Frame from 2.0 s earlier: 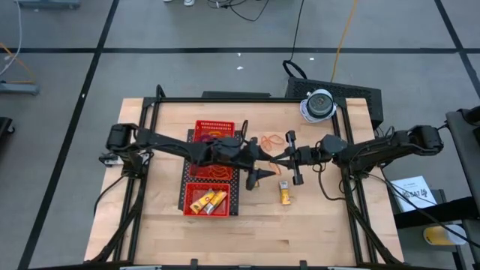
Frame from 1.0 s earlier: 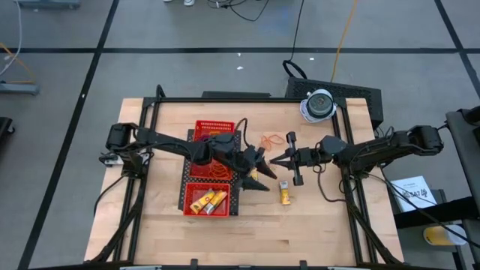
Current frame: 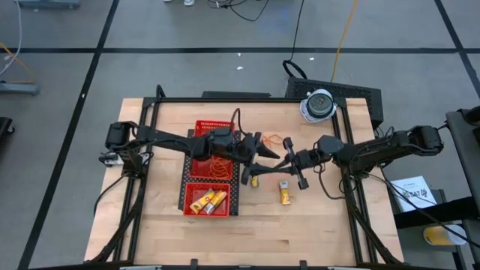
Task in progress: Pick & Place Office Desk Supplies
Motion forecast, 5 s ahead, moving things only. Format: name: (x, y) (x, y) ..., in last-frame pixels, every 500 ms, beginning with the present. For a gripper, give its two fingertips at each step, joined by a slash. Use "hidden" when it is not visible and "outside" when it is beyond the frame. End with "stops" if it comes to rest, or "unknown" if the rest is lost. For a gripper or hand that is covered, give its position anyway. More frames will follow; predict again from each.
orange rubber band: (274, 172) (275, 175) (274, 170) (275, 170) (274, 171) (272, 171) (270, 169) (261, 164) (229, 143) (229, 149) (215, 153)
robot's left gripper: (278, 160)/(275, 173) (277, 160)/(275, 172) (276, 164)/(274, 177) (276, 166)/(273, 179) (277, 167)/(275, 180) (276, 169)/(276, 172) (275, 170)/(275, 171) (264, 166)/(264, 167) (235, 148)/(235, 148) (231, 152)/(231, 152) (219, 153)/(219, 153)
robot's right gripper: (272, 171)/(272, 171) (273, 168)/(273, 168) (272, 164)/(272, 164) (274, 165)/(274, 165) (273, 164)/(273, 164) (273, 165)/(273, 165) (273, 166)/(273, 163) (279, 156)/(280, 144) stops

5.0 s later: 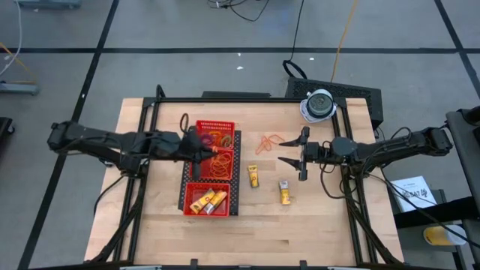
robot's left gripper: (219, 153)/(219, 153) (217, 154)/(218, 159) (215, 152)/(217, 164) (216, 153)/(218, 163) (216, 156)/(215, 169) (201, 142)/(202, 155) (201, 135)/(204, 146) (200, 131)/(204, 141) stops
robot's right gripper: (279, 157)/(280, 145) (279, 156)/(280, 145) (279, 156)/(280, 145) (279, 157)/(280, 145) (279, 157)/(280, 145) (278, 152)/(280, 141) (271, 146)/(275, 137) (276, 147)/(280, 139) (278, 150)/(280, 145) (279, 146)/(279, 145) (272, 144)/(272, 144)

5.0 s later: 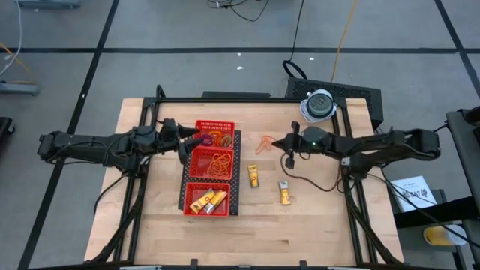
orange rubber band: (270, 140) (269, 150) (269, 154) (268, 158) (266, 160) (263, 163) (261, 165) (258, 161) (248, 159) (233, 159) (218, 160)
robot's left gripper: (200, 131)/(204, 140) (206, 129)/(208, 138) (233, 143)/(233, 154) (256, 154)/(256, 167) (260, 154)/(260, 168) (259, 152)/(260, 166) (259, 153)/(260, 162) (260, 158)/(260, 159) (247, 152)/(247, 153) (225, 154)/(225, 155) (216, 157)/(216, 157)
robot's right gripper: (272, 144)/(272, 144) (272, 153)/(272, 153) (273, 156)/(273, 156) (275, 164)/(275, 164) (270, 166)/(270, 166) (265, 171)/(265, 171) (264, 171)/(264, 171) (261, 166)/(261, 165) (269, 167)/(267, 156) (273, 166)/(272, 155) (273, 166)/(271, 154)

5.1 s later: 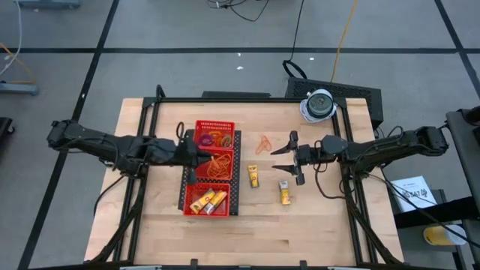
yellow glue tube: (284, 193) (284, 193) (284, 193) (284, 191) (285, 186) (285, 181) (284, 174) (282, 167) (281, 166) (280, 165) (273, 162)
robot's left gripper: (215, 156)/(215, 157) (215, 152)/(216, 158) (213, 150)/(216, 163) (215, 145)/(217, 160) (219, 146)/(222, 161) (222, 146)/(225, 161) stops
robot's right gripper: (273, 166)/(271, 154) (273, 166)/(271, 154) (273, 166)/(271, 155) (273, 171)/(272, 161) (286, 198)/(285, 192) (290, 201)/(290, 194) (285, 164)/(288, 158) (284, 175)/(288, 163) (285, 173)/(290, 163) (282, 171)/(285, 165) (274, 167)/(275, 161)

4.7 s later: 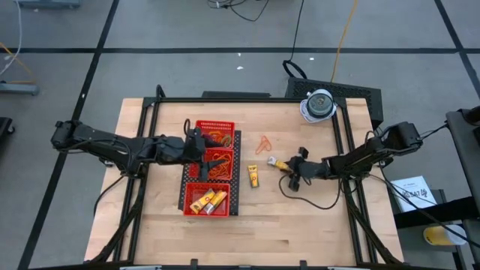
yellow glue tube: (279, 164) (269, 160) (259, 156) (252, 152) (252, 149) (252, 148) (242, 158) (227, 176) (214, 190) (211, 190) (207, 190)
robot's left gripper: (223, 145)/(226, 160) (225, 143)/(228, 157) (233, 143)/(235, 155) (245, 142)/(249, 155) (245, 141)/(249, 153) (245, 143)/(248, 148) (244, 141)/(245, 145) (227, 158)/(227, 162) (208, 186)/(208, 190) (201, 186)/(201, 190) (202, 180)/(202, 189)
robot's right gripper: (281, 170)/(283, 165) (270, 163)/(272, 157) (264, 156)/(266, 150) (254, 154)/(255, 148) (254, 151)/(256, 145) (254, 152)/(256, 146) (259, 148)/(263, 139) (280, 142)/(286, 132) (289, 139)/(295, 130) stops

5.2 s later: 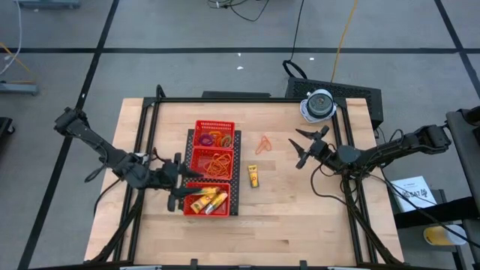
orange rubber band: (263, 145) (263, 145) (263, 145) (263, 145) (263, 146) (263, 146) (263, 147) (262, 149) (261, 149) (256, 149) (251, 149)
robot's left gripper: (203, 177)/(202, 190) (201, 162)/(201, 179) (207, 151)/(209, 166) (211, 149)/(215, 164) (212, 149)/(216, 162) (212, 146)/(216, 160) (212, 138)/(217, 150) (218, 137)/(222, 149) (241, 150)/(243, 163) (244, 149)/(246, 163) (241, 144)/(245, 157)
robot's right gripper: (289, 138)/(295, 130) (279, 151)/(282, 141) (269, 151)/(272, 143) (265, 152)/(267, 147) (268, 152)/(268, 151) (268, 146)/(268, 146) (269, 145)/(269, 145) (267, 152)/(267, 152) (269, 147)/(269, 147) (256, 146)/(256, 146) (248, 151)/(248, 151)

